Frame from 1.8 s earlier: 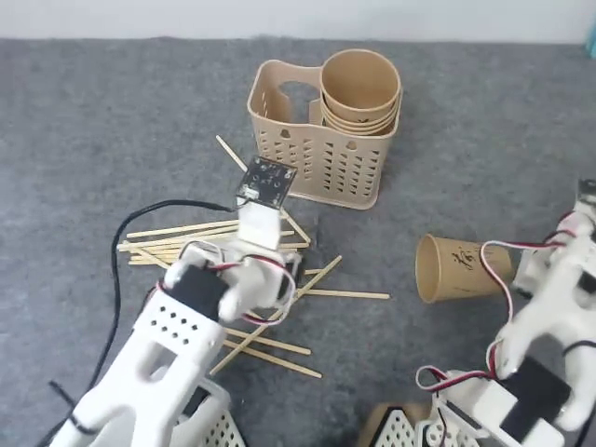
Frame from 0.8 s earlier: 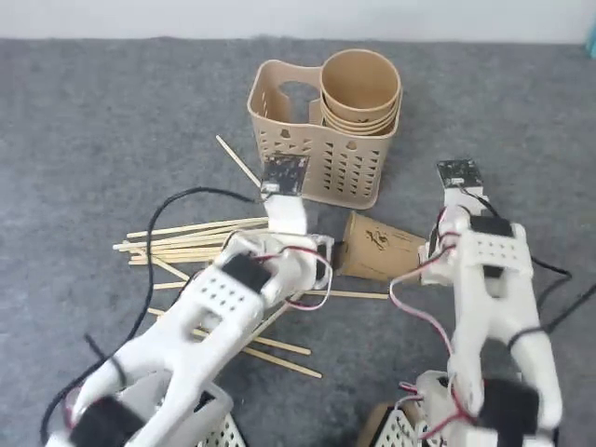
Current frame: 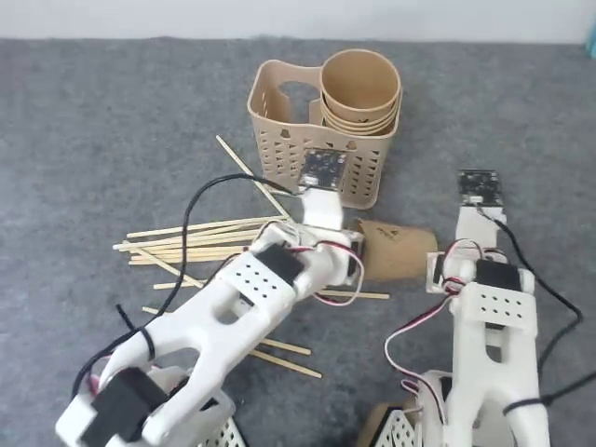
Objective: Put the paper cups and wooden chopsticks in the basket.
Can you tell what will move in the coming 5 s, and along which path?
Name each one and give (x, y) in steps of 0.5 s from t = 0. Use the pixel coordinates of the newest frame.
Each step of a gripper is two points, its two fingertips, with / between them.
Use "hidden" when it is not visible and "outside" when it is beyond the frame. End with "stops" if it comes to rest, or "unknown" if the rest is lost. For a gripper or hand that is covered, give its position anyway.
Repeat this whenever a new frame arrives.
brown paper cup: (393, 250) hidden hidden (386, 250) (386, 250) (396, 250) (410, 248) (441, 240) (448, 236) stops
left gripper: (363, 255)/(370, 247) (400, 256)/(413, 243) (428, 253)/(444, 240) (368, 219)/(384, 199) (321, 247)/(332, 233) (356, 249)/(365, 239) (393, 250)/(401, 242) (442, 242)/(452, 235) (449, 242)/(458, 237) (436, 205)/(447, 199) (331, 177)/(349, 156)
right gripper: (443, 270)/(453, 270) (451, 274)/(460, 275) (458, 277)/(468, 278) (458, 277)/(468, 277) (458, 277)/(468, 277) (465, 270)/(475, 272) (474, 266)/(484, 268) (490, 268)/(499, 271) (523, 289)/(533, 294) (523, 289)/(533, 294) (527, 244)/(542, 251)

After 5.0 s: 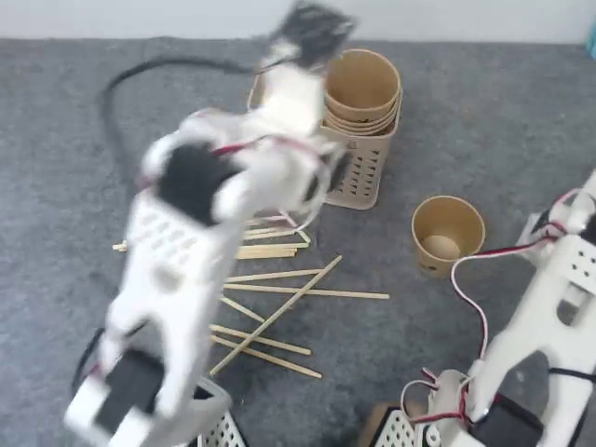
brown paper cup: (448, 236) (448, 236) (448, 236) (446, 219) (438, 152) (421, 57) (370, 62) (359, 79) stops
left gripper: (331, 177)/(349, 156) (203, 226)/(218, 212) (122, 264)/(135, 254) (116, 275)/(128, 266) (116, 275)/(128, 266) (116, 275)/(128, 266) (117, 275)/(129, 266) (118, 274)/(130, 265) (105, 280)/(117, 272) (58, 305)/(70, 296) outside
right gripper: (527, 244)/(542, 251) (497, 225)/(523, 230) (472, 220)/(503, 223) (464, 210)/(484, 212) (466, 145)/(474, 146) (453, 54)/(464, 56) (401, 65)/(411, 65) (389, 76)/(412, 76) (406, 110)/(437, 107) (312, 212)/(335, 194) (244, 238)/(259, 214)

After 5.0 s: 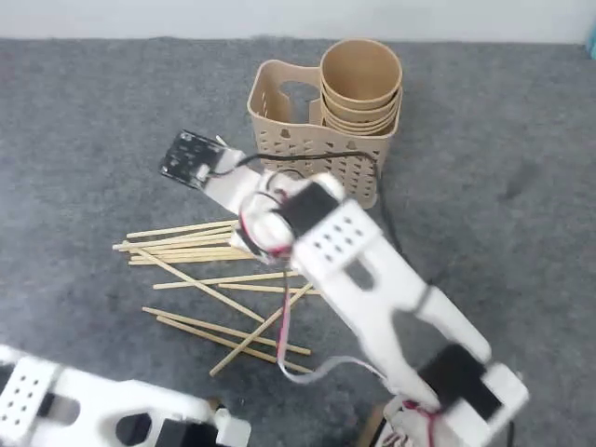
wooden chopstick: (197, 238) (197, 238) (199, 235) (200, 229) (181, 195) hidden hidden hidden (288, 82) (283, 83) (278, 85)
right gripper: (244, 238)/(259, 214) (207, 244)/(214, 222) (204, 239)/(208, 225) (201, 232)/(202, 225) (191, 200)/(193, 192) (212, 90)/(219, 87) (243, 1)/(256, 0) (260, 4)/(280, 0) (276, 7)/(304, 0) (300, 21)/(332, 14) (325, 35)/(359, 28)

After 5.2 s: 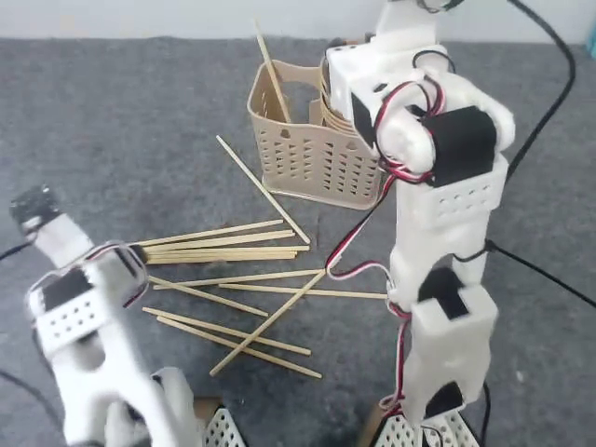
wooden chopstick: (188, 290) (188, 293) (155, 326) (132, 274) (89, 134) (152, 31) (237, 29) (266, 66) (272, 74) (279, 82) (281, 85)
wooden chopstick: (239, 347) (239, 347) (215, 387) stops
wooden chopstick: (226, 331) (226, 331) (200, 373) (188, 368) stops
left gripper: (114, 277)/(146, 253) (126, 294)/(172, 280) (122, 281)/(128, 277) (102, 238)/(110, 233) (51, 103)/(60, 96) (109, 11)/(120, 7) (197, 0)/(208, 0) (228, 0)/(240, 0) outside outside outside
right gripper: (335, 41)/(371, 34) (365, 101)/(399, 95) (364, 101)/(398, 95) (364, 101)/(398, 95) (380, 171)/(414, 166) (407, 238)/(443, 232) (406, 270)/(441, 264) (382, 283)/(415, 275) (325, 316)/(352, 300) (269, 348)/(288, 325) (242, 372)/(258, 345)

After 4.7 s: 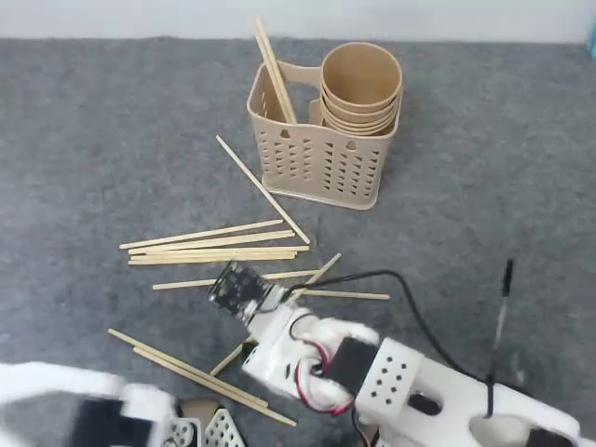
wooden chopstick: (215, 386) (215, 386) (215, 386) (215, 386) (215, 386) (215, 386) (215, 386) (215, 391) (204, 325) (232, 129) (278, 28)
right gripper: (246, 361)/(263, 335) (240, 379)/(255, 351) (234, 396)/(247, 368) (227, 406)/(238, 377) (218, 408)/(229, 379) (214, 410)/(225, 381) (216, 409)/(226, 383) (216, 406)/(223, 389) (227, 365)/(233, 356) (244, 227)/(255, 222) (264, 88)/(276, 85)

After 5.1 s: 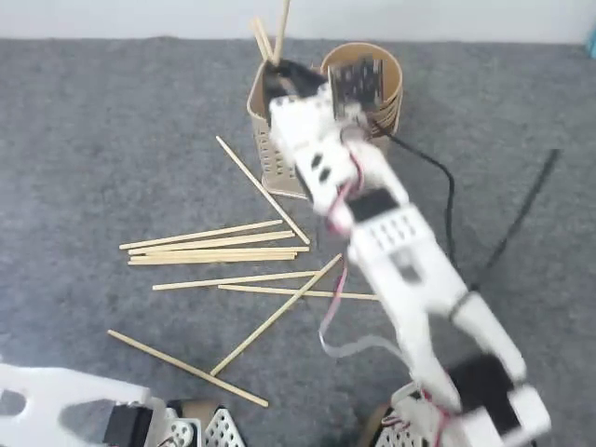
brown paper cup: (361, 83) (360, 77) (367, 85) (374, 92) stops
wooden chopstick: (277, 86) (278, 79) (286, 87) (293, 94) hidden hidden hidden (296, 97) stops
wooden chopstick: (281, 85) (283, 77) (291, 85) (299, 92) hidden hidden hidden (302, 95) stops
wooden chopstick: (284, 14) (283, 14) (289, 48) (296, 81) (298, 95) stops
wooden chopstick: (188, 368) (188, 368) (188, 368) (188, 368) (188, 368) (188, 368) (181, 380) (171, 398) stops
beige plastic basket: (323, 136) (325, 129) (330, 135) (335, 141) stops
stack of paper cups: (359, 101) (359, 93) (366, 101) (373, 109) stops
left gripper: outside outside outside (23, 272)/(73, 233) (58, 304)/(104, 271) (105, 348)/(147, 322) (109, 351)/(137, 333) (96, 325)/(105, 317) (83, 302)/(98, 289) (93, 339)/(119, 324) (101, 369)/(133, 352)
right gripper: (268, 63)/(280, 61) (272, 43)/(283, 42) (269, 40)/(293, 35) (266, 37)/(303, 27) (272, 32)/(316, 17) (281, 25)/(330, 9) (282, 28)/(331, 11) (287, 51)/(337, 31) (295, 82)/(346, 58) (297, 83)/(349, 60) (299, 85)/(351, 61)

